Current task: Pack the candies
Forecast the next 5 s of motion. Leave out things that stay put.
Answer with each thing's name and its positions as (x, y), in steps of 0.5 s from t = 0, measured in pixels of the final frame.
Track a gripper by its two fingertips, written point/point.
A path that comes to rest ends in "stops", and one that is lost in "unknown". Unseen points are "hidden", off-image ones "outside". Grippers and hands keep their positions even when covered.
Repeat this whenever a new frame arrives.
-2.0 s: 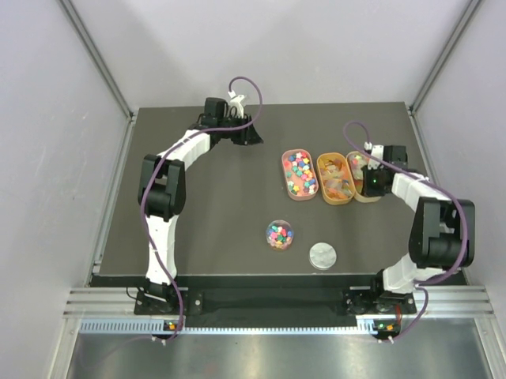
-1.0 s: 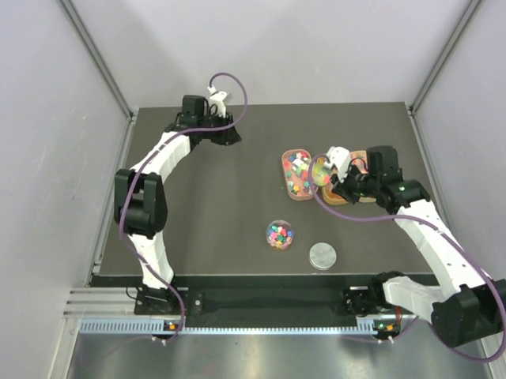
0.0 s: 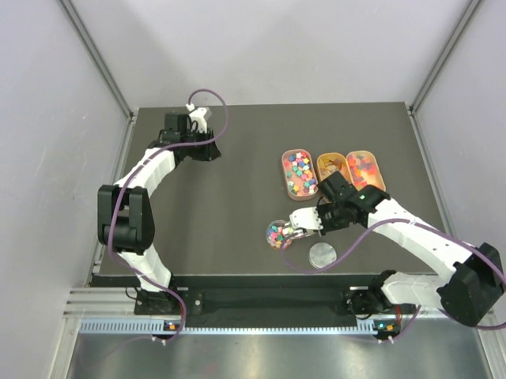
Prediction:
metal scoop: (300, 231) (298, 228) (299, 226) (360, 199) (403, 194) (400, 180) hidden hidden hidden (400, 185) (405, 186)
robot's left gripper: (214, 154)/(220, 154) (215, 152)/(220, 153) (213, 150)/(219, 151) (210, 159)/(218, 160) (211, 167)/(219, 167) (208, 164)/(222, 166) (207, 152)/(226, 156) (218, 157)/(236, 161) (205, 162)/(225, 166) stops
robot's right gripper: (330, 221)/(329, 219) (330, 214)/(329, 212) (334, 212)/(333, 210) (386, 221)/(387, 219) (405, 216)/(407, 216) (396, 200)/(402, 199) (401, 194)/(418, 189) (349, 223)/(343, 206) (346, 249)/(332, 228) (334, 257)/(316, 239) (336, 259)/(316, 243)

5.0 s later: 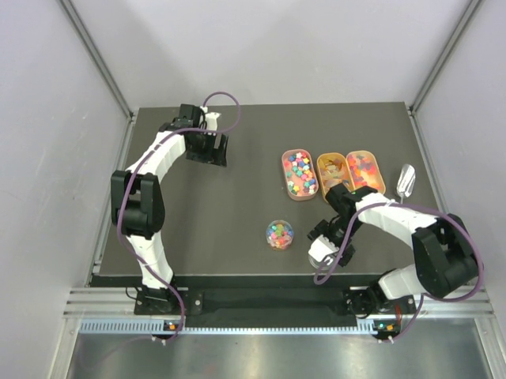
round silver lid: (323, 256) (322, 256) (320, 257) (264, 295) (233, 292) (228, 291) stops
robot's left gripper: (205, 162)/(225, 165) (205, 162)/(225, 165) (206, 162)/(226, 166) (206, 164)/(225, 167) (201, 157)/(221, 161) (175, 174)/(195, 177) (159, 179)/(179, 180) (165, 194)/(184, 193) (167, 195)/(186, 194) stops
robot's right gripper: (336, 259)/(316, 243) (336, 260)/(317, 244) (333, 261)/(313, 245) (324, 245)/(313, 235) (319, 229)/(306, 210) (275, 225)/(259, 207) (244, 246)/(221, 230) (259, 281)/(231, 275) (248, 284)/(220, 278) (248, 292)/(219, 287) (244, 291)/(214, 286)

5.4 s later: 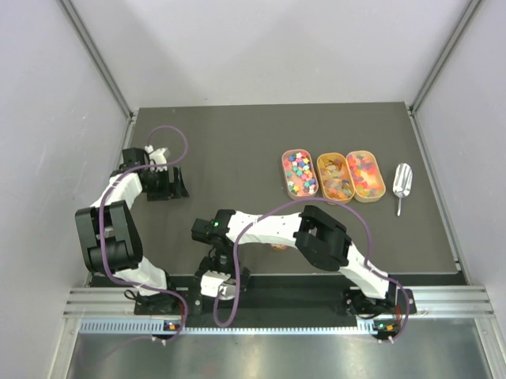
round silver lid: (227, 287) (227, 287) (227, 285) hidden hidden (263, 219) (261, 212) (257, 208) (252, 206) stops
robot's right gripper: (240, 290)/(211, 284) (240, 291)/(212, 286) (239, 288)/(215, 283) (243, 256)/(221, 244) (249, 248)/(230, 233) (266, 228)/(251, 211) (273, 220)/(259, 202) (262, 216)/(250, 197) (259, 206)/(251, 184) (256, 210)/(246, 188) (255, 213)/(244, 192)

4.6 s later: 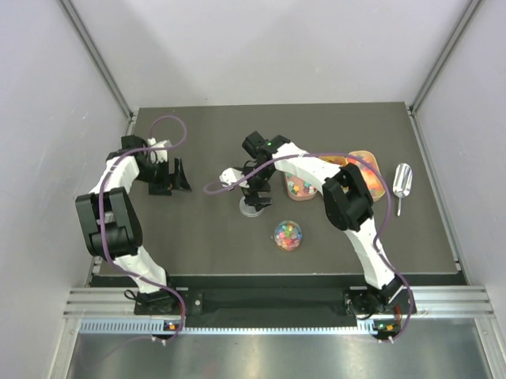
round silver lid: (251, 205) (251, 205) (254, 201) (259, 193) (269, 190) (289, 226) (290, 231) stops
robot's right gripper: (256, 211)/(246, 189) (255, 214)/(244, 192) (258, 217)/(246, 196) (260, 211)/(251, 192) (273, 203)/(264, 181) (295, 239)/(285, 218) (294, 240)/(285, 219) (292, 239)/(284, 217) (293, 242)/(285, 220) (293, 245)/(283, 219) (289, 242)/(279, 216)

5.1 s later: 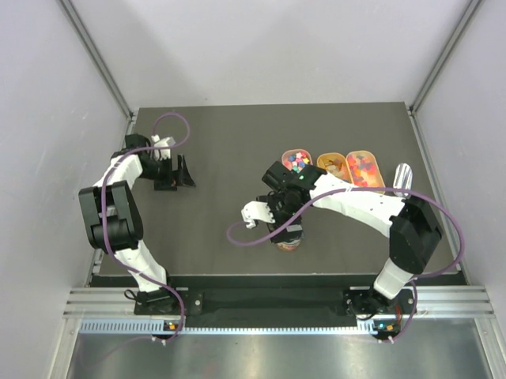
robot's left gripper: (178, 189)/(195, 186) (178, 189)/(195, 186) (176, 188)/(194, 185) (176, 188)/(194, 185) (175, 190)/(193, 187) (173, 187)/(193, 187) (193, 183)/(212, 195) (231, 217)/(240, 239) (268, 235)/(272, 259) (270, 228)/(280, 250) (280, 230)/(288, 254)
robot's right gripper: (288, 241)/(278, 215) (280, 229)/(279, 226) (282, 234)/(282, 234) (283, 232)/(283, 231) (288, 235)/(287, 235) (289, 235)/(289, 234) (293, 234)/(286, 205) (292, 217)/(299, 184) (304, 217)/(314, 185) (310, 234)/(317, 204) (308, 244)/(304, 217)

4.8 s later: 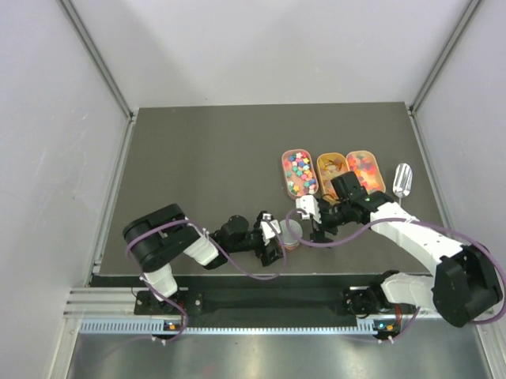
robot's left gripper: (278, 230)/(286, 254) (288, 228)/(294, 251) stops
robot's right gripper: (309, 244)/(306, 218) (307, 240)/(299, 214) (312, 238)/(297, 213) (308, 236)/(290, 213) (307, 239)/(288, 218) (308, 238)/(289, 218) (307, 240)/(287, 221) (305, 239)/(288, 222) (302, 240)/(288, 221) (299, 242)/(290, 221) (297, 243)/(292, 221)

